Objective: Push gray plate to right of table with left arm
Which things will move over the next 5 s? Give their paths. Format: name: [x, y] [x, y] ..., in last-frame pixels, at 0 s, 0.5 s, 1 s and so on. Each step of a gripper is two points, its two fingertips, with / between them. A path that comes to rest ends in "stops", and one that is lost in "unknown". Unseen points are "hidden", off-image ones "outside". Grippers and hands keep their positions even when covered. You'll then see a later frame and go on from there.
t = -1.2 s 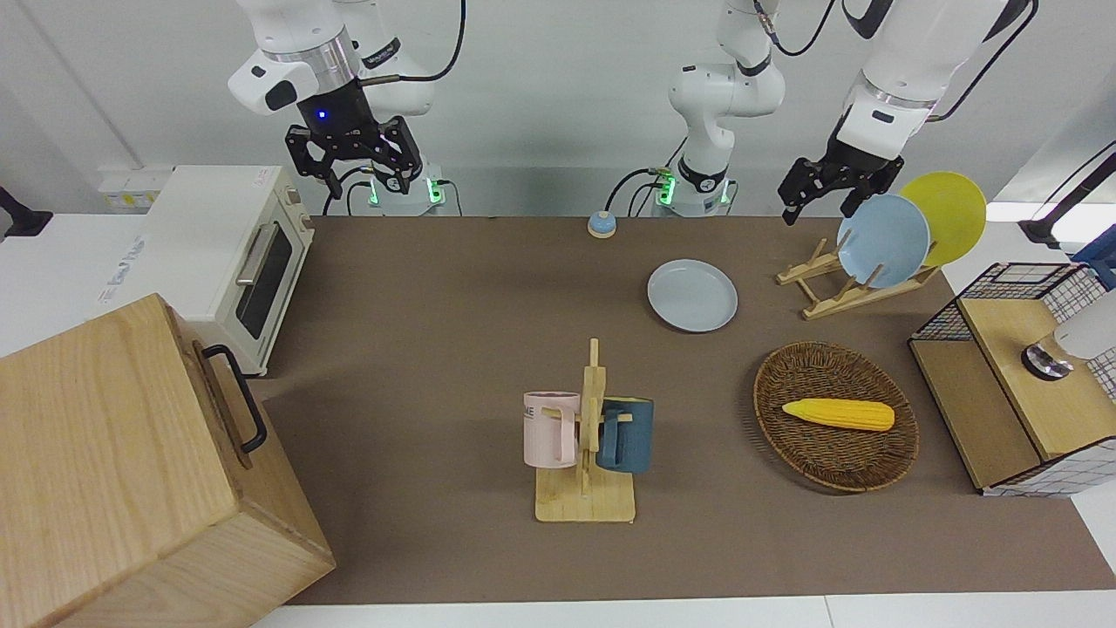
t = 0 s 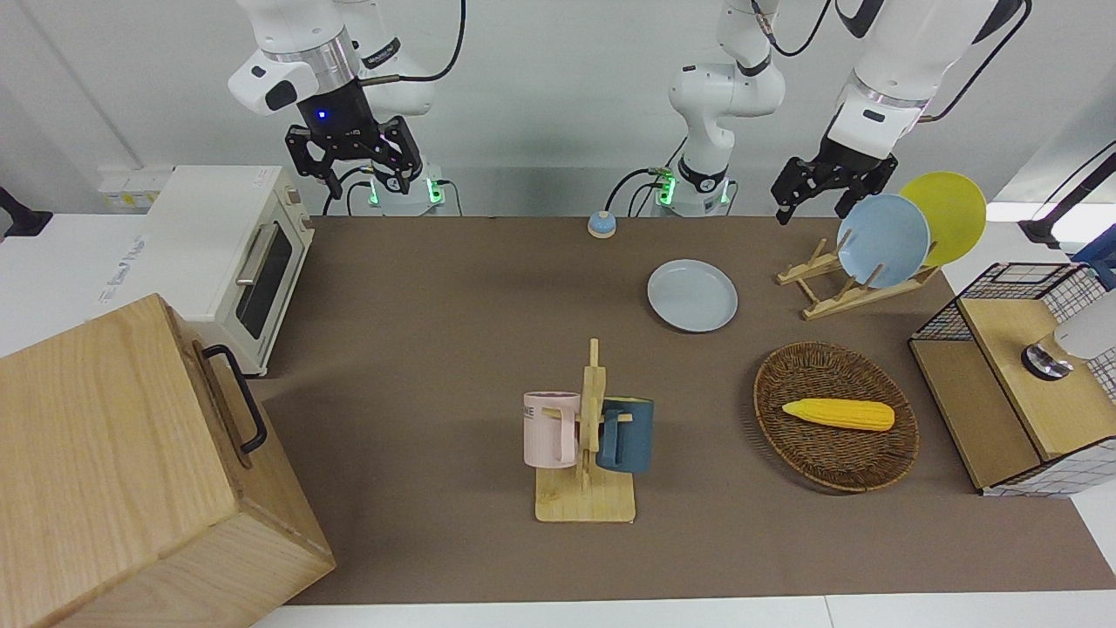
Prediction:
gray plate: [692, 295] [692, 295] [692, 295] [692, 295] [692, 295] [692, 295] [692, 295] [688, 291] [681, 292] [657, 294] [614, 295]
right gripper: [781, 223]/[840, 216] [760, 249]/[815, 243] [739, 276]/[790, 270] [732, 280]/[778, 275] [718, 284]/[757, 279] [716, 283]/[745, 280] [723, 284]/[732, 282] [722, 284]/[729, 284] [716, 285]/[723, 285] [693, 287]/[700, 287] [652, 288]/[659, 288]

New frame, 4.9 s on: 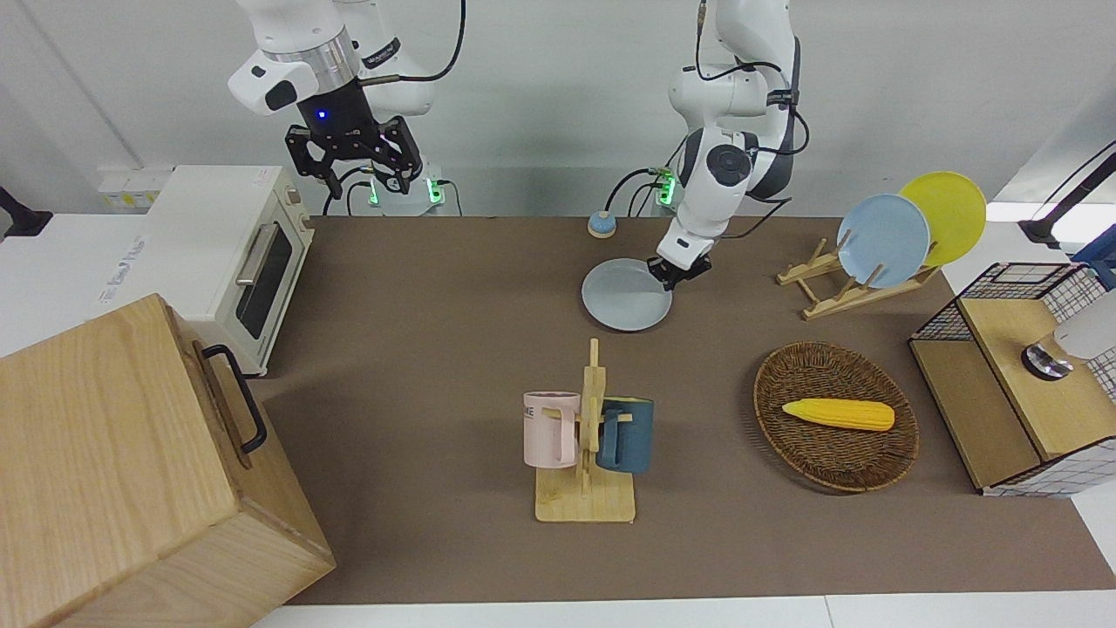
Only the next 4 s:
gray plate: [626, 295] [582, 295] [546, 298] [490, 295] [477, 295] stops
right gripper: [664, 288]/[671, 288] [620, 288]/[627, 288] [584, 291]/[591, 291] [530, 288]/[537, 288] [514, 291]/[524, 289] [526, 283]/[550, 280] [542, 273]/[581, 268] [592, 269]/[639, 264] [711, 252]/[763, 246]

